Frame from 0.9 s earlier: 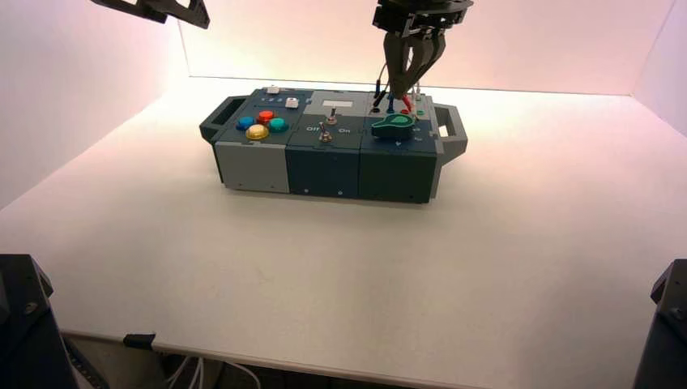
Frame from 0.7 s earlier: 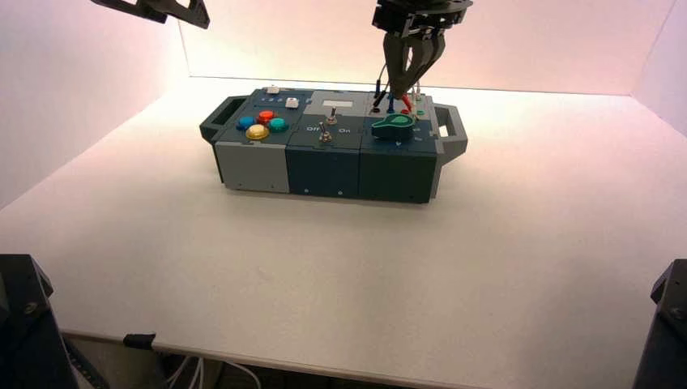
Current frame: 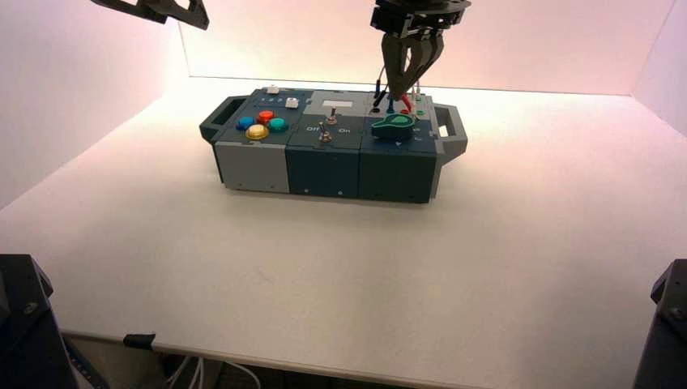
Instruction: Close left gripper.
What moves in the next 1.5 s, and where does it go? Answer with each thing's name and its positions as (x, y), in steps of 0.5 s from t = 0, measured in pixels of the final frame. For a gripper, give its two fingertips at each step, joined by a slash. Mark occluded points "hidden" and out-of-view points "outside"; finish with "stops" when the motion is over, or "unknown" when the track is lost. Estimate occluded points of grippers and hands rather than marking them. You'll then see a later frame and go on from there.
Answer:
robot's left gripper: (144, 12)/(215, 21) (170, 11)/(183, 13) (181, 25)/(181, 25) (181, 22)/(181, 22)

